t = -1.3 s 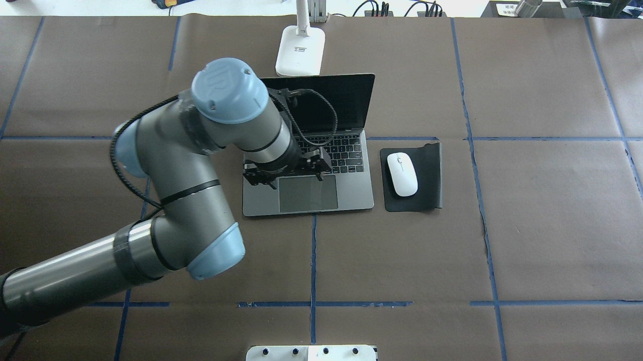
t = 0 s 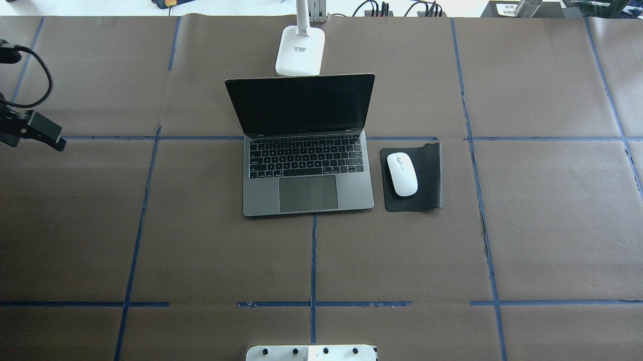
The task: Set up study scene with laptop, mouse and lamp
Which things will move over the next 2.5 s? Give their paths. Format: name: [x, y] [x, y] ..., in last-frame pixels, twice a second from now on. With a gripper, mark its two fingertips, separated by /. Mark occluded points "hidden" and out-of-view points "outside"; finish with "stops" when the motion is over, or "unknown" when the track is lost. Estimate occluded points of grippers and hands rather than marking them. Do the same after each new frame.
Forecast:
robot's left gripper: [20, 143]/[62, 147] outside outside outside outside outside

